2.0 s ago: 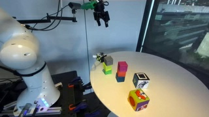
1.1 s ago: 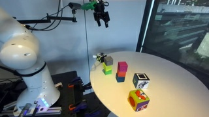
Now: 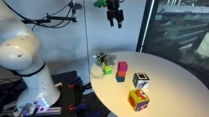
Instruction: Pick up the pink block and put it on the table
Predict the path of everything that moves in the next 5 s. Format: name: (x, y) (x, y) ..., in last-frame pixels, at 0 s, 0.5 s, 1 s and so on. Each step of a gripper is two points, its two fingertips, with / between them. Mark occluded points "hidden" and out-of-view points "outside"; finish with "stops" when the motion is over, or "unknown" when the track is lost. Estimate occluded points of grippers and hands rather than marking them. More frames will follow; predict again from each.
gripper: (119, 28)/(113, 27) (126, 32)/(119, 30) (126, 39)/(120, 36) (130, 41)/(124, 38) (130, 41)/(125, 38) (130, 43)/(124, 39) (129, 51)/(124, 47) (127, 60)/(123, 54) (126, 64)/(122, 58) (126, 66)/(122, 60) (125, 68)/(121, 63)

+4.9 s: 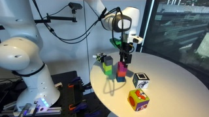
pink block: (122, 66) (123, 66) (126, 64) (129, 62) (131, 62) (131, 65) (130, 69) (130, 71) (131, 72) stops
gripper: (125, 68)/(121, 62) (124, 69)/(122, 65) (126, 67)/(124, 64) (131, 63)/(128, 60) (133, 64)/(131, 61) (133, 67)/(130, 64) (132, 71)/(130, 68) (132, 73)/(129, 70) (133, 74)/(129, 69) (134, 72)/(129, 67) (134, 67)/(129, 61)

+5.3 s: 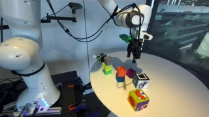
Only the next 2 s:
gripper: (133, 63)/(128, 58) (129, 57)/(123, 52) (126, 52)/(119, 48) (124, 47)/(117, 43) (125, 46)/(119, 42)

